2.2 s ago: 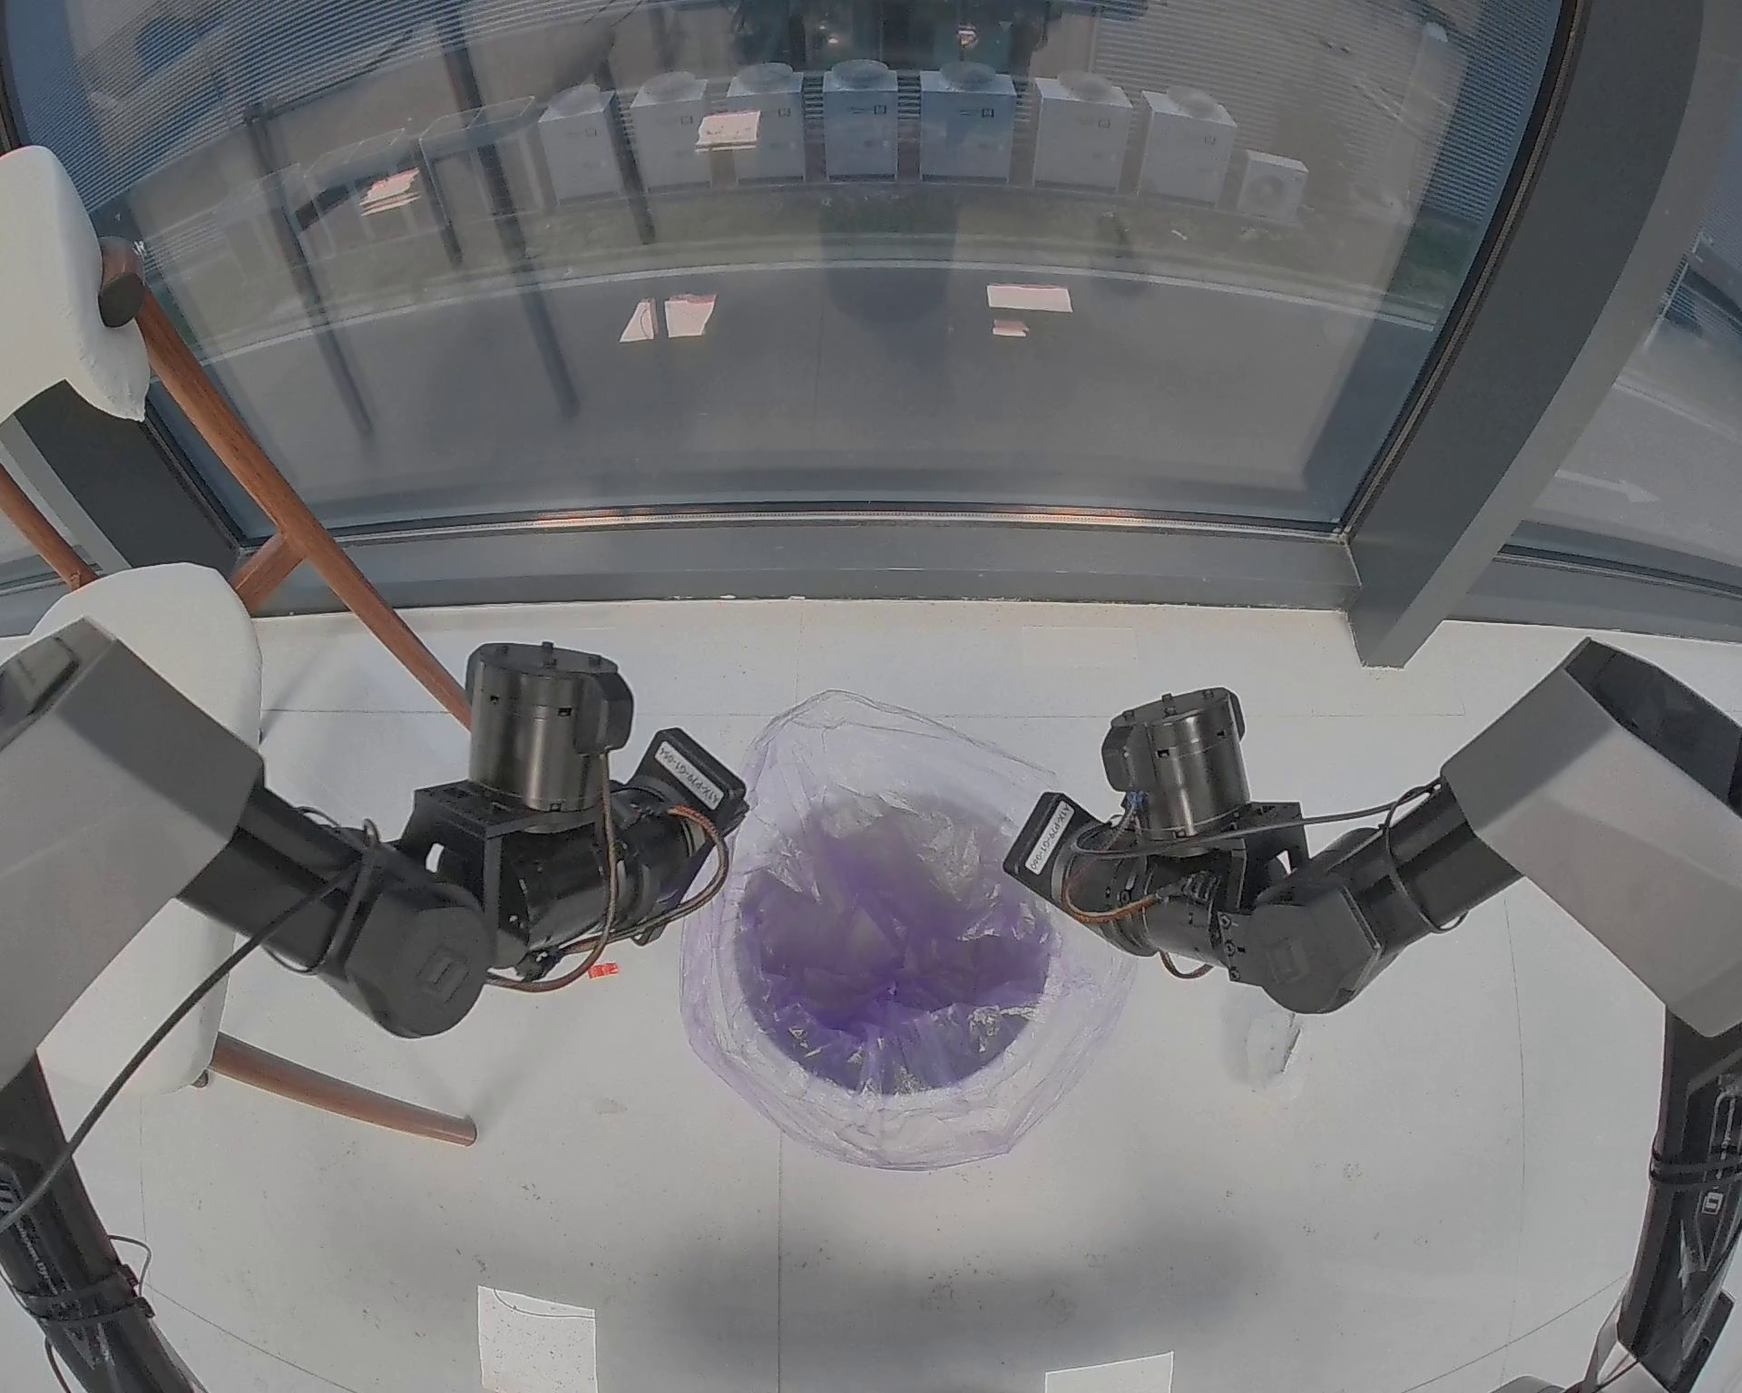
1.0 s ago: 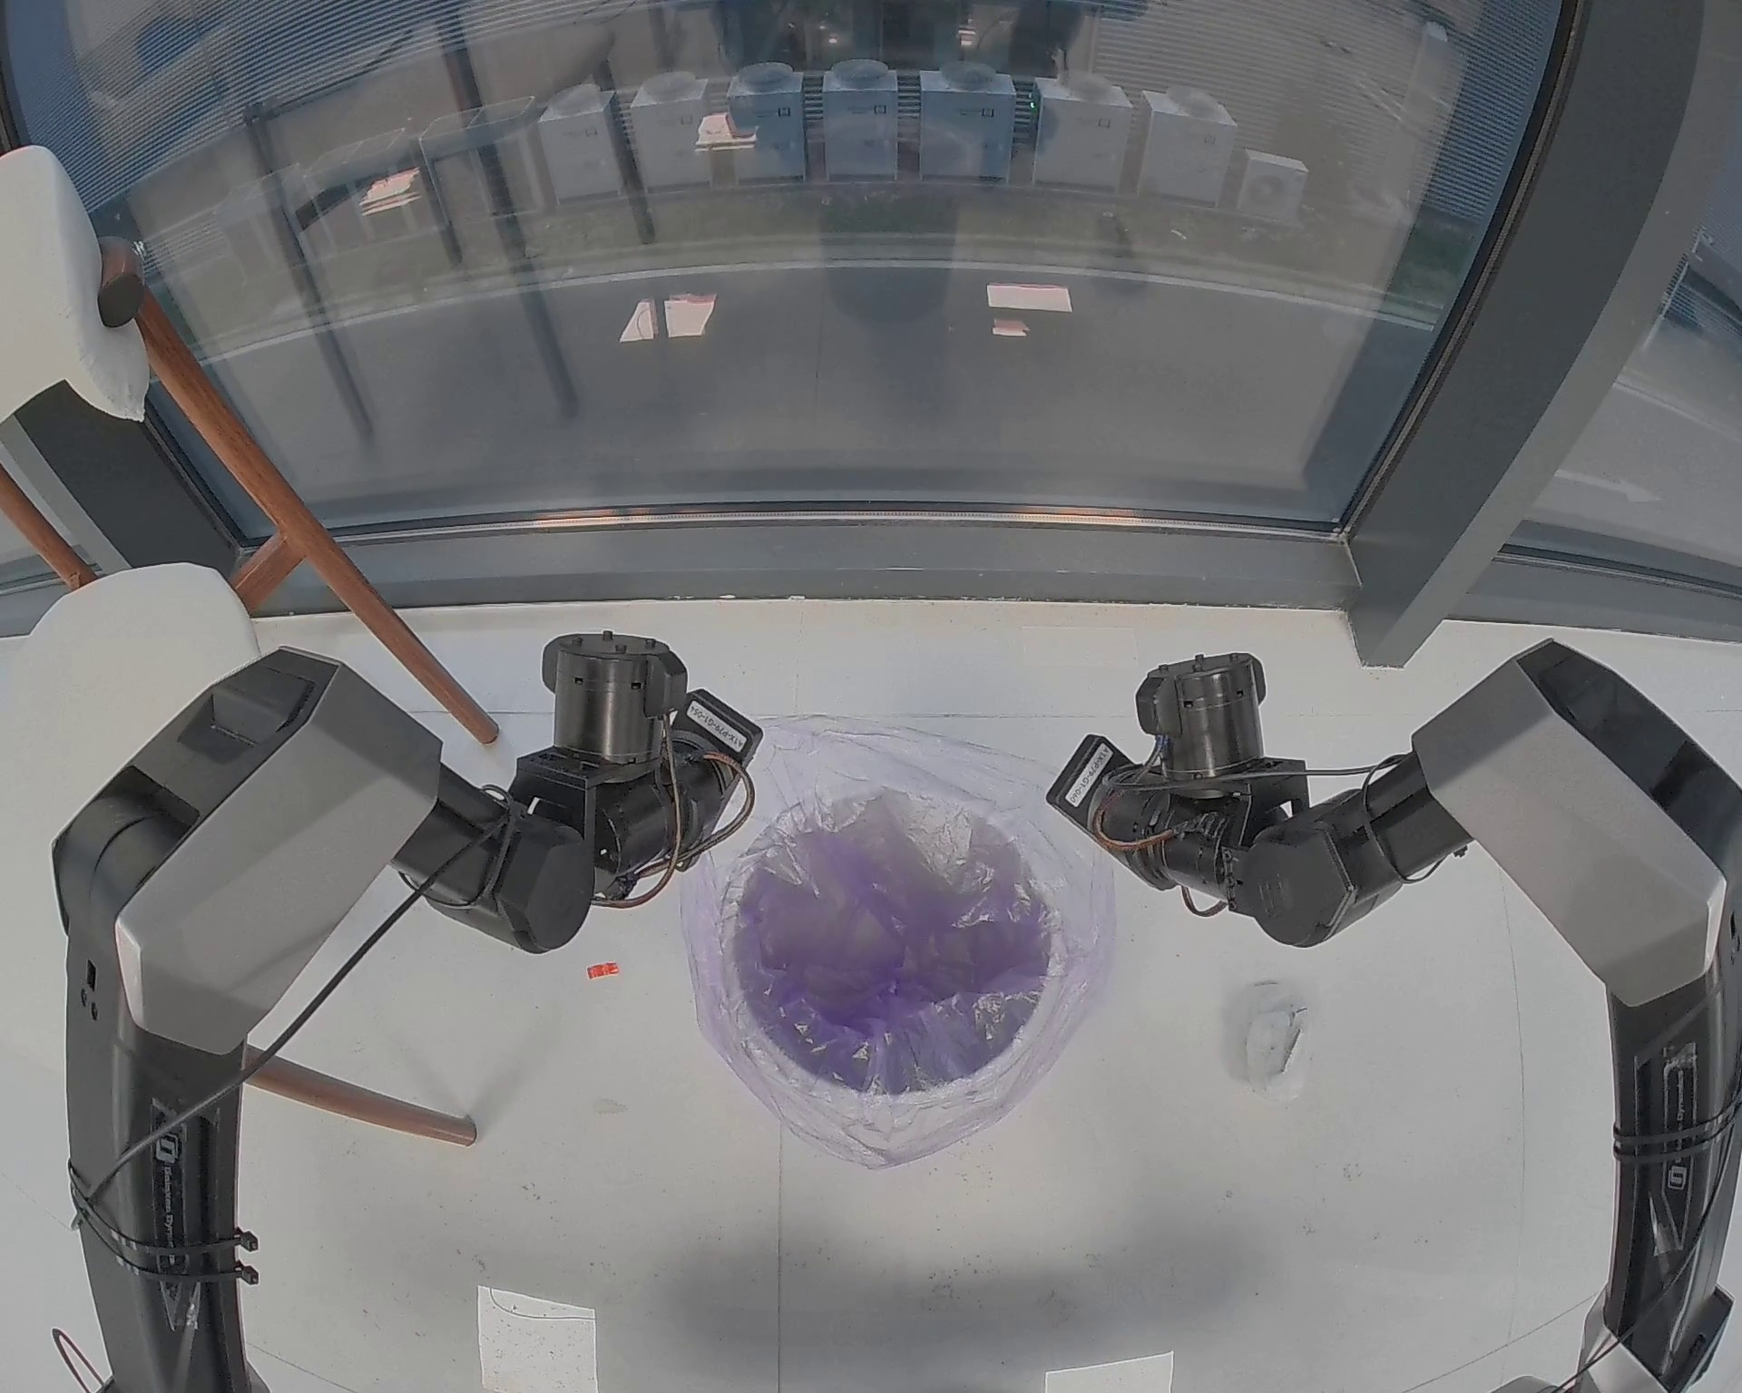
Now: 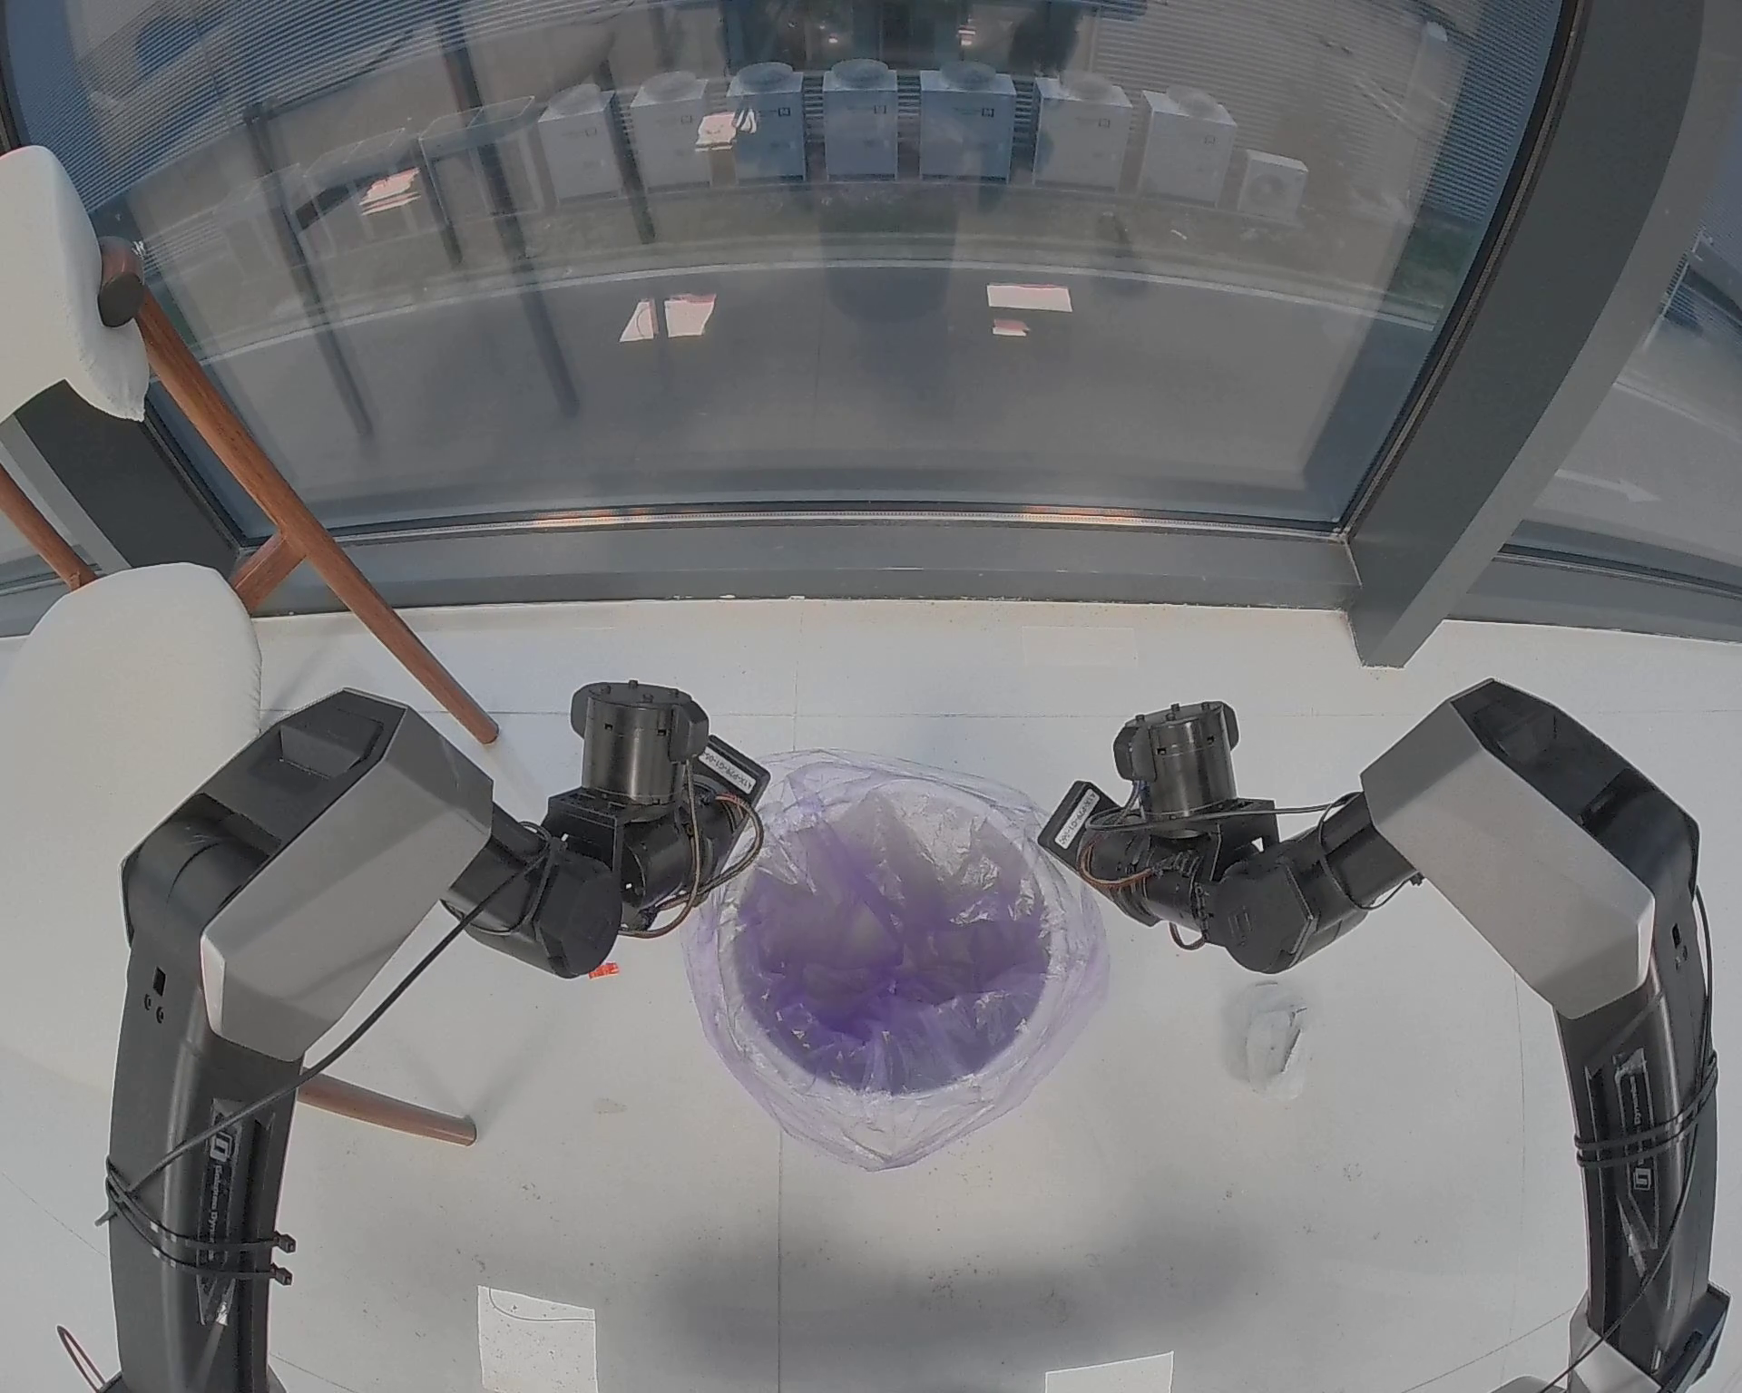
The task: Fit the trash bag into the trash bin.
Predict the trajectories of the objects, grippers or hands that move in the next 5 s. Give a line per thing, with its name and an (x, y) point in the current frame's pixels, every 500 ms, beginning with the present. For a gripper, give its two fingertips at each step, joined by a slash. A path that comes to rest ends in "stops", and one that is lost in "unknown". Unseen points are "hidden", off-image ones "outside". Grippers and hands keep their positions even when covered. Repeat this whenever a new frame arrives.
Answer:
purple trash bag: (896, 952) (896, 955) (896, 953) (896, 952) (896, 952) (896, 952) (896, 931) (896, 905) (896, 879) (894, 836) (893, 808)
crumpled white paper: (1266, 1034) (1266, 1034) (1266, 1034) (1266, 1034) (1266, 1034) (1266, 1034) (1264, 1019) (1262, 1001) (1260, 982) (1257, 953) (1255, 935)
robot's left gripper: (749, 800)/(752, 795) (751, 826)/(753, 821) (703, 792)/(705, 786) (642, 780)/(645, 773) (558, 742)/(559, 734) (517, 827)/(543, 666) (530, 820)/(549, 657) (526, 841)/(547, 686) (535, 856)/(557, 704) (518, 847)/(542, 700) (518, 854)/(544, 709)
robot's right gripper: (1058, 836)/(1063, 840) (1051, 833)/(1056, 836) (1072, 793)/(1076, 797) (1228, 843)/(1234, 846) (1311, 879)/(1400, 905) (1284, 1019)/(1374, 1037) (1259, 960)/(1350, 979) (1236, 923)/(1325, 943) (1232, 943)/(1320, 962) (1233, 943)/(1320, 962) (1222, 894)/(1307, 915)

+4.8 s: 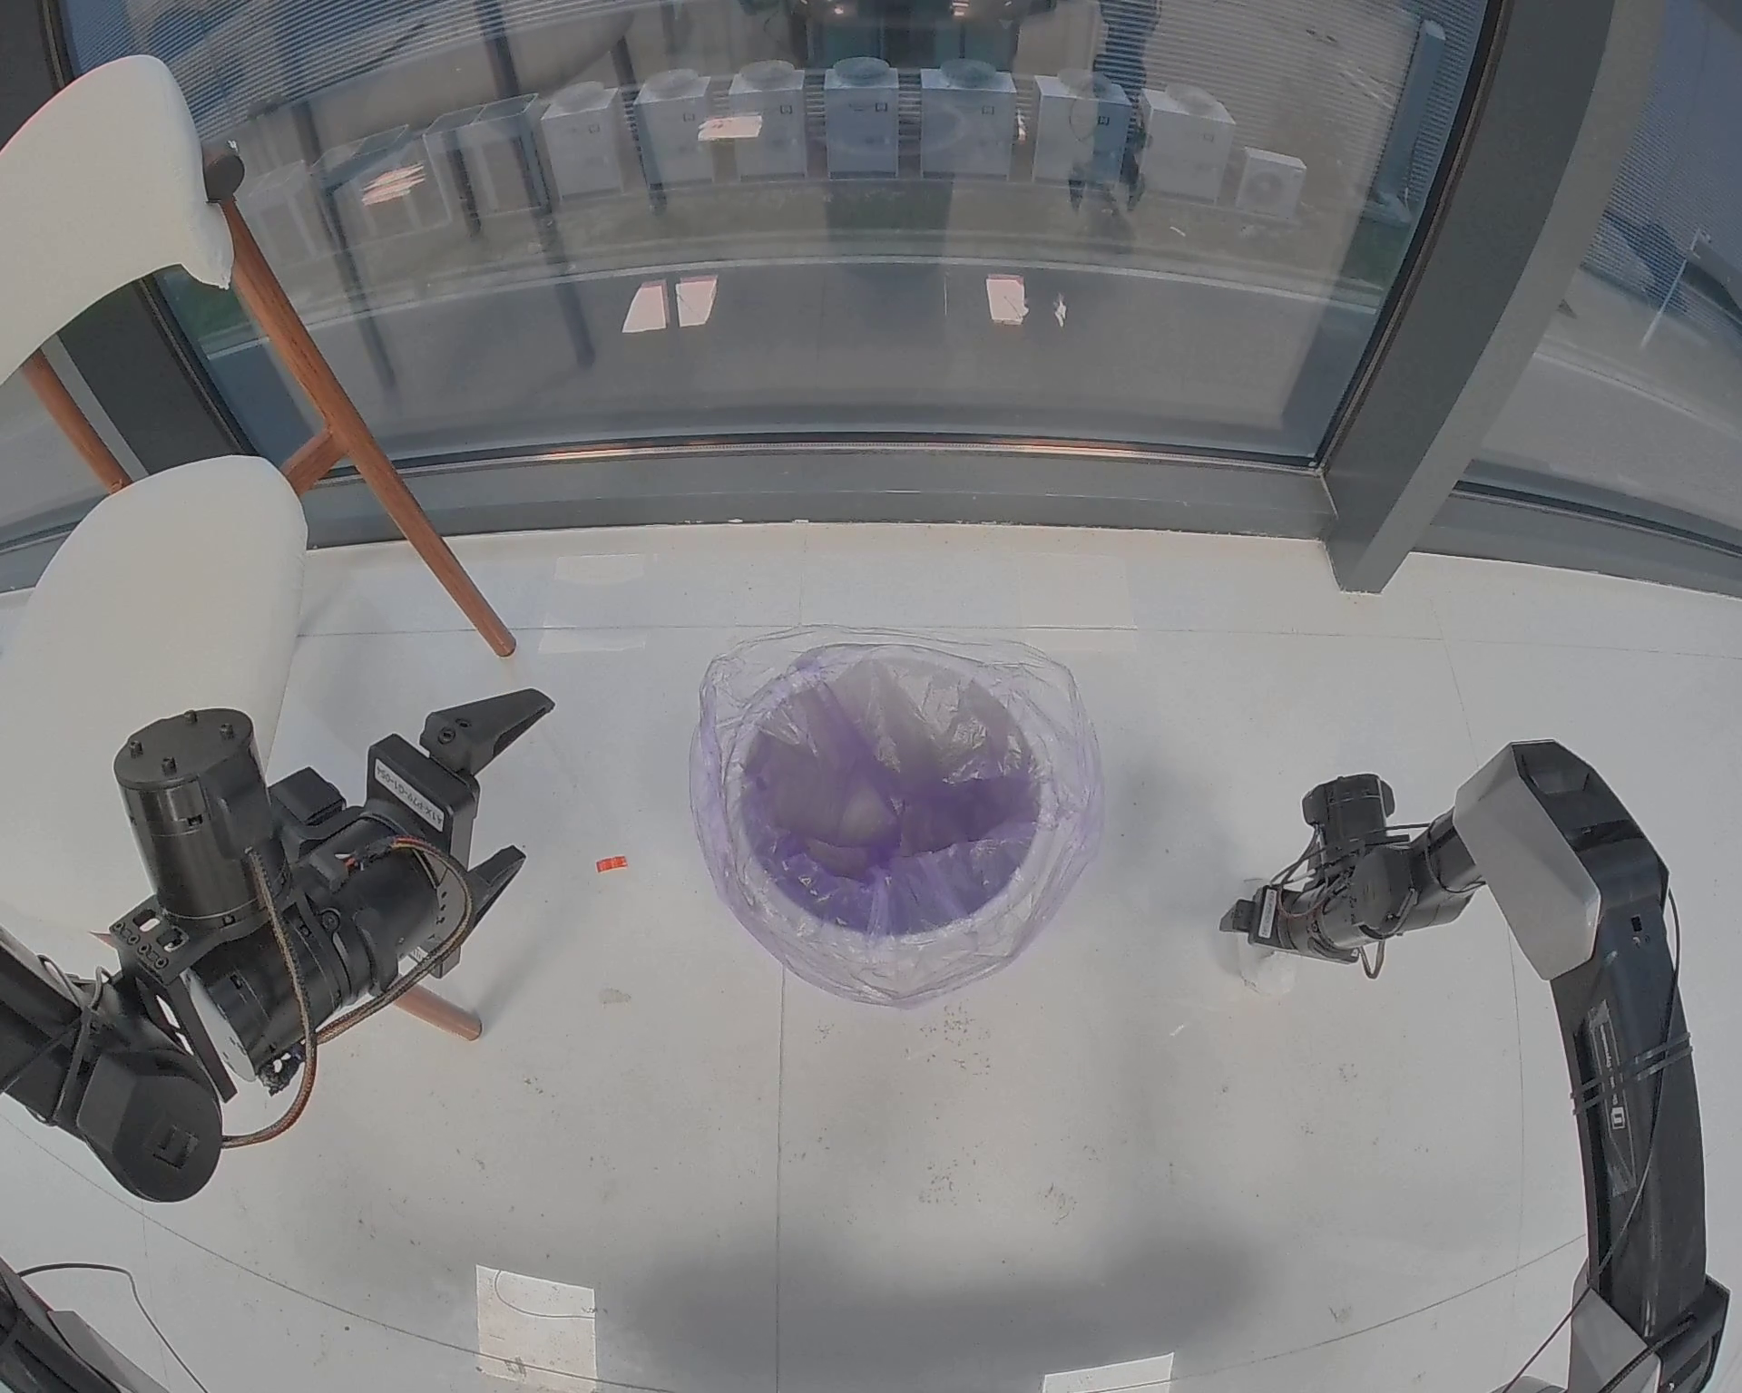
crumpled white paper: (1255, 936) (1256, 931) (1249, 870) (1138, 669) (932, 692) (881, 710) (878, 748) (871, 775) (863, 822) stops
robot's left gripper: (518, 854)/(544, 709) (512, 849)/(537, 704) (461, 824)/(480, 677) (332, 778)/(351, 636) (282, 779)/(298, 635) (271, 803)/(273, 654) (271, 806)/(267, 654) (270, 808)/(265, 655) (255, 814)/(250, 663) (172, 812)/(180, 675) (124, 923)/(164, 842)
robot's right gripper: (1229, 930)/(1315, 949) (1227, 900)/(1293, 916) (1268, 867)/(1277, 869) (1131, 612)/(1141, 619) (894, 604)/(908, 609) (885, 679)/(898, 678) (877, 729)/(888, 728) (870, 753)/(882, 752) (839, 727)/(948, 722) (1033, 618)/(1148, 634) (1463, 639)/(1555, 676)

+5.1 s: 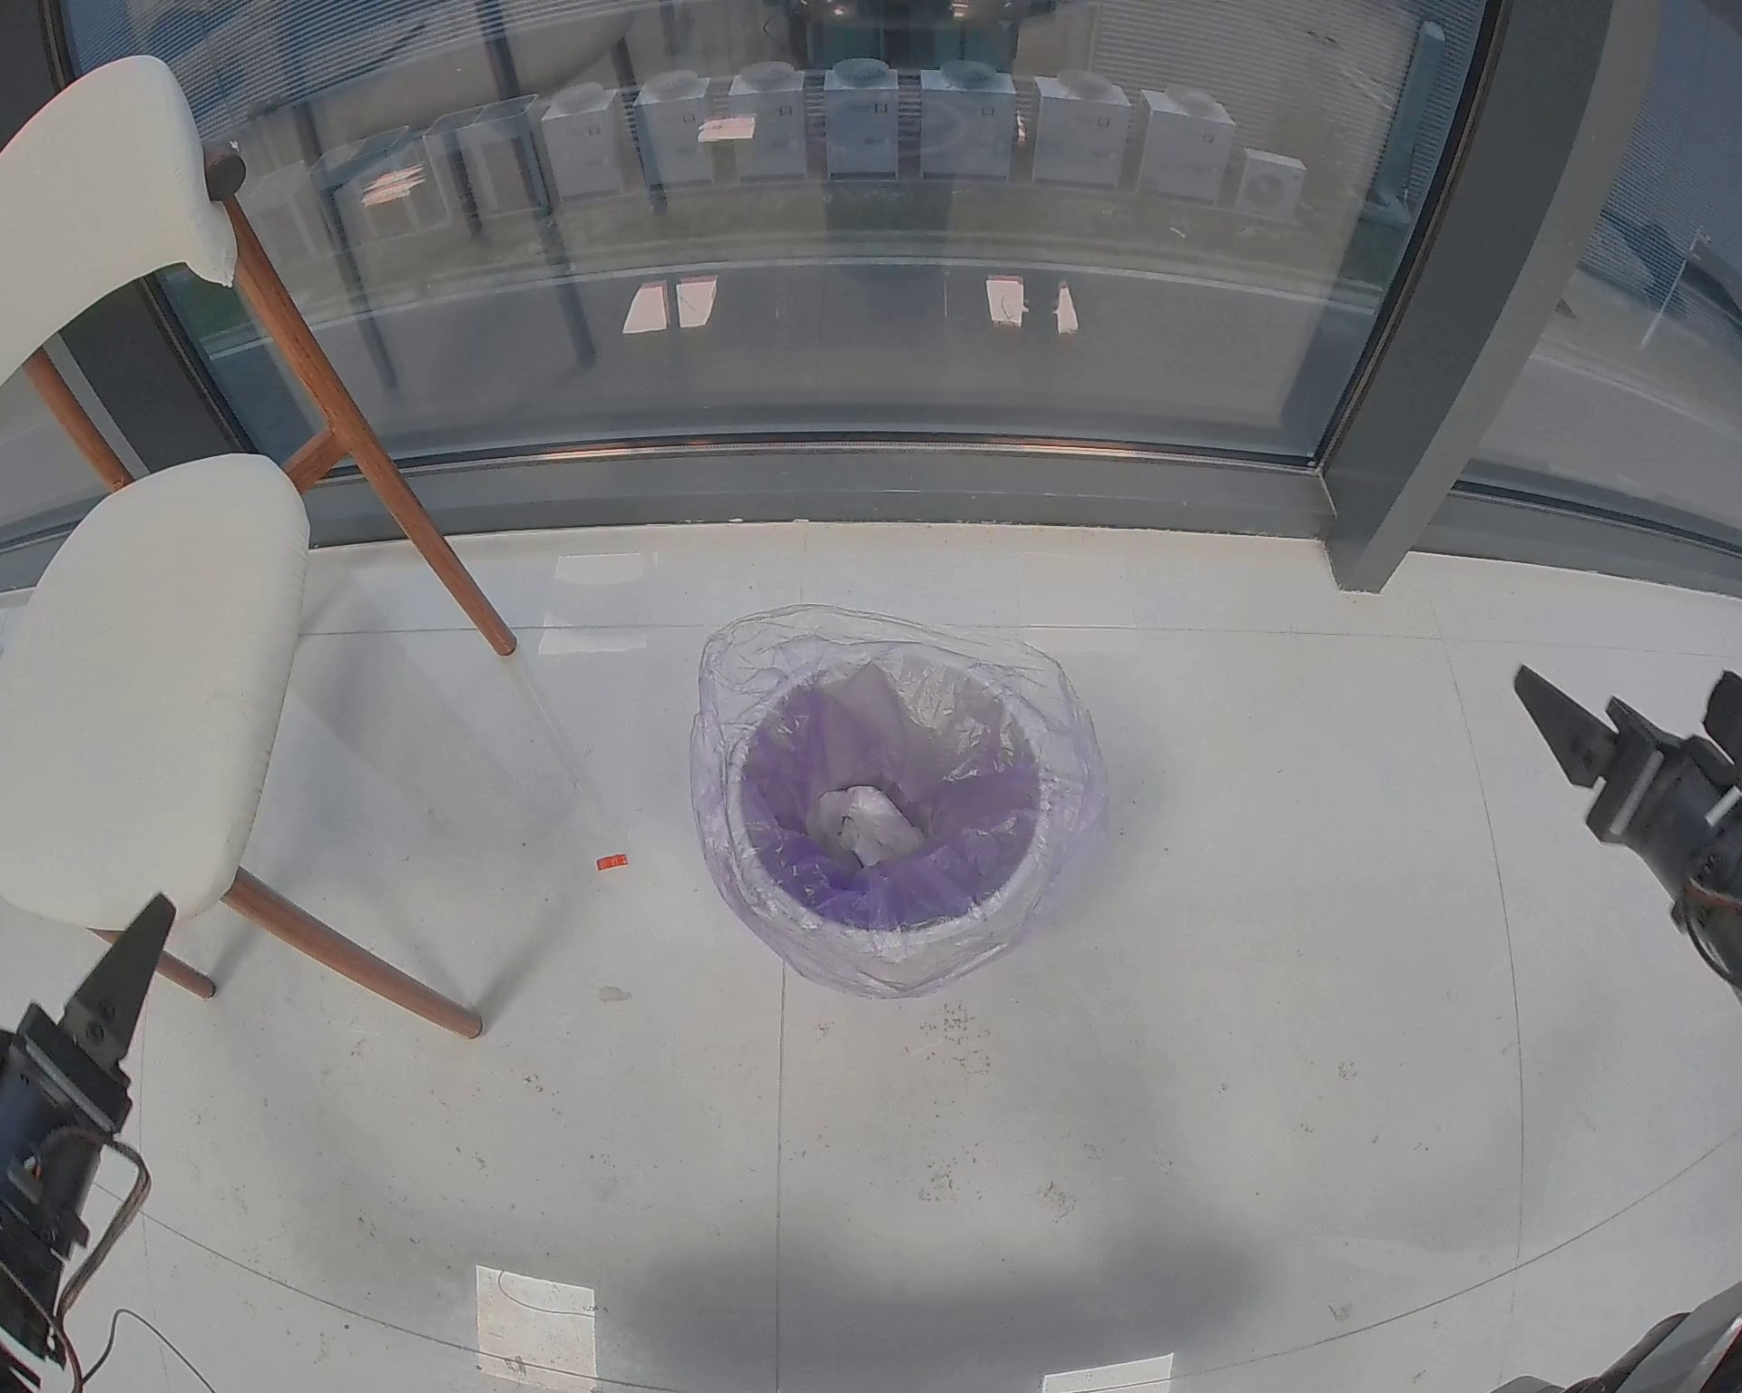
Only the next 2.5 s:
purple trash bag: (896, 797) (896, 798) (896, 799) (899, 834) (910, 859) (923, 862)
crumpled white paper: (866, 824) (866, 826) (866, 827) (869, 856) (879, 878) (890, 881)
robot's left gripper: (120, 961)/(168, 897) (90, 1099)/(173, 1110) (93, 1173)/(220, 1238) stops
robot's right gripper: (1516, 674)/(1604, 708) (1657, 966)/(1736, 943) (1638, 1157)/(1729, 1101) stops

